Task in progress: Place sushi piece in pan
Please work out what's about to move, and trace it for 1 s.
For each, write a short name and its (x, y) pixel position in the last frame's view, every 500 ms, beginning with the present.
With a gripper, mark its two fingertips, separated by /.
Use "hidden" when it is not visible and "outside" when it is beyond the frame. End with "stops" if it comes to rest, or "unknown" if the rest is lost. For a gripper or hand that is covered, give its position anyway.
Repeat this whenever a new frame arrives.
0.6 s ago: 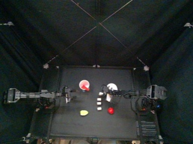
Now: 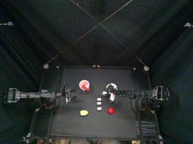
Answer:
white sushi piece: (105, 93) (108, 89) (109, 89)
right gripper: (105, 92)/(104, 95) (108, 88)/(107, 91) (109, 87)/(108, 90)

